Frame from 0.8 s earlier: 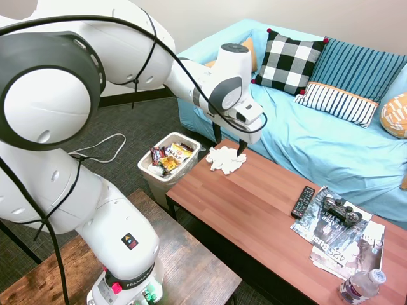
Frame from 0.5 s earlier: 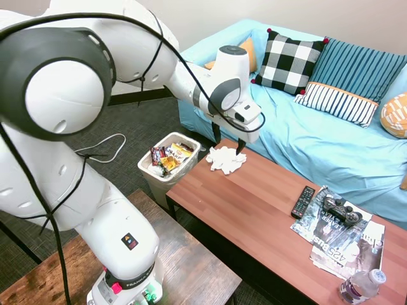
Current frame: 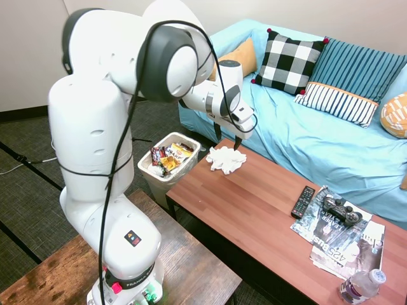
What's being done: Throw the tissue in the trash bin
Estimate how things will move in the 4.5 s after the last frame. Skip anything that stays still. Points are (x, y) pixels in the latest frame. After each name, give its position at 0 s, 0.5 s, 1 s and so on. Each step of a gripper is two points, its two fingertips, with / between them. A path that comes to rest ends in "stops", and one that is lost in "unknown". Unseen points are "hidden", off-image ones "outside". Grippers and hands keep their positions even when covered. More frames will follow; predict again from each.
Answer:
crumpled white tissue: (226, 159) (226, 159) (226, 159) (226, 159) (226, 159) (224, 158) (217, 148) (190, 136) (168, 141) (167, 149)
robot gripper: (219, 139)/(235, 150) (220, 146)/(233, 156) (220, 151)/(232, 161) (219, 154)/(231, 164) (218, 154)/(226, 163) (220, 154)/(224, 159) (213, 142)/(215, 146) (184, 129)/(187, 132) (163, 134)/(165, 137) (161, 143)/(163, 146)

